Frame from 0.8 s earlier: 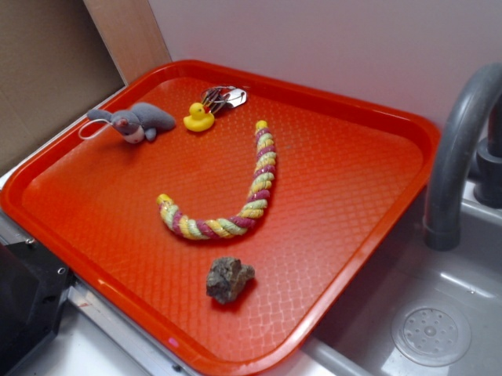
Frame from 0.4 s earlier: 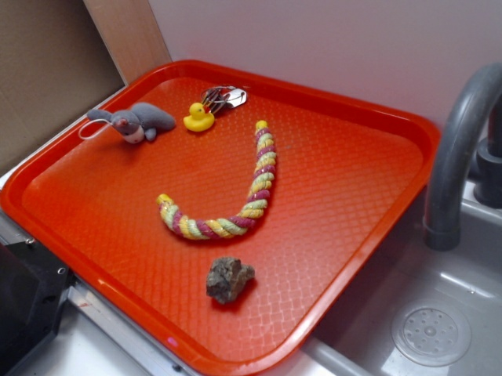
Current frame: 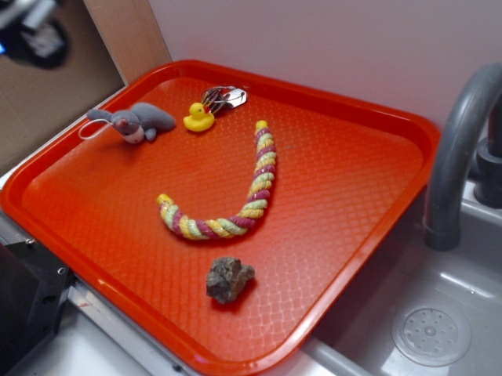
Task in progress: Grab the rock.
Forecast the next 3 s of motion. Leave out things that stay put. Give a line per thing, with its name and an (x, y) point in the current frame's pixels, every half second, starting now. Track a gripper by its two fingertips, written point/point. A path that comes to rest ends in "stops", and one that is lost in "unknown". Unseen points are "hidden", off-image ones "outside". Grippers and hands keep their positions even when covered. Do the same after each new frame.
gray-brown rock: (228, 280) (228, 280) (228, 280) (228, 280) (228, 280) (219, 261) (172, 158)
robot's right gripper: (10, 45)/(55, 53) (159, 154)/(223, 168) (194, 219)/(255, 248) (199, 251)/(253, 278) (227, 270)/(268, 296) (220, 269)/(254, 292) (173, 168)/(213, 184)

